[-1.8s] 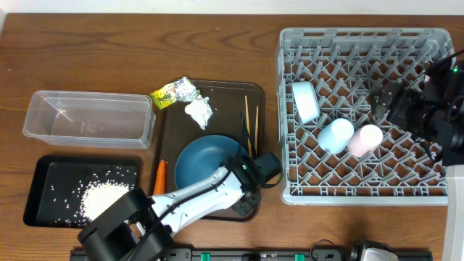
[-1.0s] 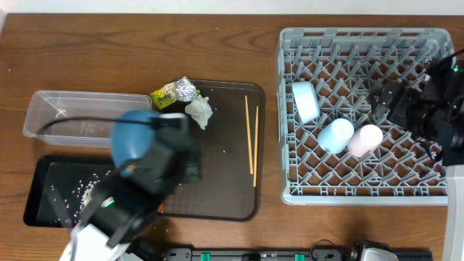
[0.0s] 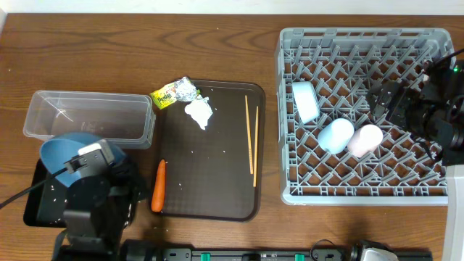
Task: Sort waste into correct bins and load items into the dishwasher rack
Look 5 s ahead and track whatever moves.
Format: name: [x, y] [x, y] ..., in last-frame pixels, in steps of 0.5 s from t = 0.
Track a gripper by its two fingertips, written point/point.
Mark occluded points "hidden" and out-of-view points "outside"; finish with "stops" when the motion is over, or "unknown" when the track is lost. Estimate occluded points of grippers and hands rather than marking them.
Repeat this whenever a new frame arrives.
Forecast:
dark blue plate: [82, 162] [105, 161] [118, 161] [116, 164] [114, 159] [111, 137] [107, 115] [141, 84] [229, 46] [291, 41] [310, 44]
robot's left gripper: [131, 154]/[132, 154] [137, 148]/[137, 148] [139, 144]/[140, 144] [135, 146]/[135, 145] [126, 148]/[126, 148] [103, 147]/[104, 147] [104, 134]/[104, 134] [148, 92]/[149, 93] [238, 41]/[238, 41] [295, 42]/[295, 42] [318, 49]/[318, 50]
robot's right gripper: [370, 95]/[404, 111] [369, 95]/[404, 111] [369, 97]/[404, 113] [369, 97]/[404, 113] [368, 99]/[403, 115] [368, 99]/[403, 115] [368, 99]/[403, 115] [368, 99]/[403, 115] [367, 103]/[402, 120] [367, 104]/[402, 120] [366, 107]/[401, 124]

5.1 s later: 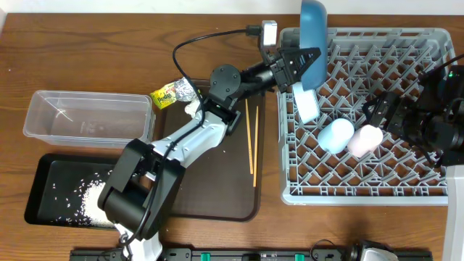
dark blue plate: [313, 44] [321, 49] [328, 54] [331, 57] [319, 54] [325, 49] [319, 60] [314, 68] [304, 67] stops
small pale blue bowl: [306, 102] [306, 102] [306, 102] [306, 102] [307, 97] [304, 92] [304, 92] [297, 95] [292, 97] stops
light blue cup: [336, 136] [336, 136] [336, 136] [336, 136] [335, 131] [333, 127] [333, 127] [330, 126] [323, 126] stops
pink cup: [365, 141] [365, 141] [365, 141] [365, 141] [364, 138] [361, 135] [361, 135] [358, 135] stops
robot's left gripper: [320, 47]/[320, 48] [340, 46]/[340, 46] [338, 51]/[339, 51] [331, 53]/[334, 52] [305, 46]/[309, 45] [322, 59]/[324, 59] [324, 68]/[329, 69] [308, 79]/[315, 80] [271, 74]/[289, 76] [247, 96]/[249, 96] [273, 145]/[273, 145]

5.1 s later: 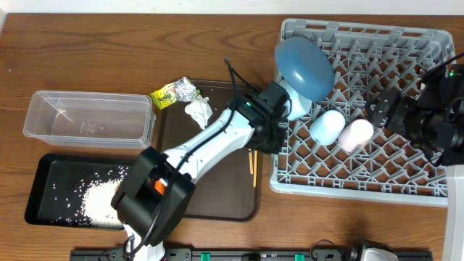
crumpled white tissue: [199, 112] [199, 112] [199, 112] [199, 112] hidden hidden hidden [126, 128] [126, 128] hidden [126, 128]
robot's left gripper: [276, 147]/[277, 148] [243, 139]/[255, 142] [187, 101]/[203, 101] [193, 115]/[209, 114] [193, 130]/[194, 130] [139, 102]/[140, 101] [116, 109]/[138, 101] [181, 86]/[201, 90] [193, 95]/[194, 96] [170, 84]/[171, 84] [118, 93]/[143, 93]
robot's right gripper: [368, 105]/[405, 122] [368, 105]/[405, 121] [367, 97]/[405, 112] [365, 96]/[402, 111] stops

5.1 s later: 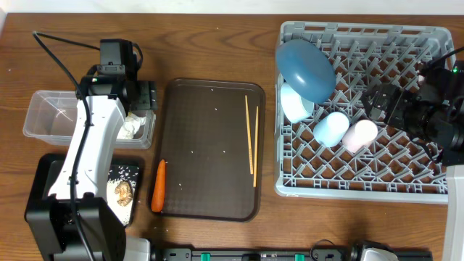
brown food scrap: [124, 193] [124, 193] hidden hidden hidden hidden [124, 193] [125, 190] [128, 184] [128, 184] hidden
orange carrot: [159, 186] [159, 186] [159, 186] [164, 186] [176, 185] [174, 183] [144, 183] [115, 188] [105, 197] stops
robot's left gripper: [115, 97]/[149, 97] [157, 132]/[181, 132] [157, 176]/[173, 173] [161, 185]/[176, 181] [176, 182]/[185, 181] [175, 191]/[182, 190] [143, 175]/[149, 172] [97, 187]/[100, 181] [99, 187]/[111, 166] [169, 130]/[190, 128] [238, 126]/[252, 131]

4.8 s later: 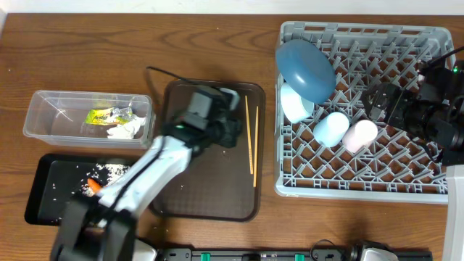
wooden chopstick: [249, 135] [249, 135] [249, 135] [246, 135] [239, 138] [237, 139] [236, 139] [240, 130] [351, 97] [392, 110] [398, 115]
robot's left gripper: [227, 123]/[243, 128] [240, 125]/[253, 129] [241, 126]/[252, 129] [237, 127]/[247, 130] [202, 126]/[221, 129] [127, 148]/[155, 137] [123, 156]/[160, 141] stops
robot's right gripper: [364, 96]/[401, 110] [364, 96]/[400, 110] [363, 97]/[400, 112] [363, 98]/[399, 113] [292, 109]/[325, 103] [235, 126]/[253, 122] [235, 140]/[237, 140] [241, 130]/[241, 130] [352, 101]/[352, 101] [393, 105]/[393, 105] [397, 111]/[401, 111]

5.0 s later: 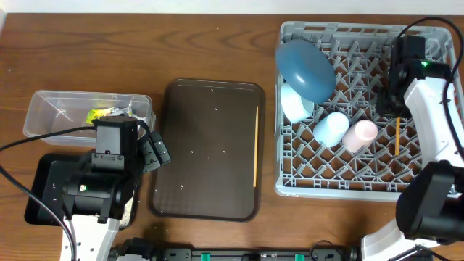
wooden chopstick: [398, 115] [376, 126] stops
wooden chopstick: [256, 146] [256, 146] [256, 146] [254, 146] [251, 145] [266, 140] [351, 117] [393, 108] [388, 125] stops
robot's right gripper: [397, 111]/[401, 111] [318, 94]/[336, 92] [242, 121]/[249, 120] [246, 136]/[255, 136] [249, 139]/[249, 139] [247, 121]/[247, 121] [384, 71]/[384, 71] [395, 96]/[395, 96] [362, 93]/[394, 93] [319, 118]/[359, 97] [355, 111]/[411, 92]

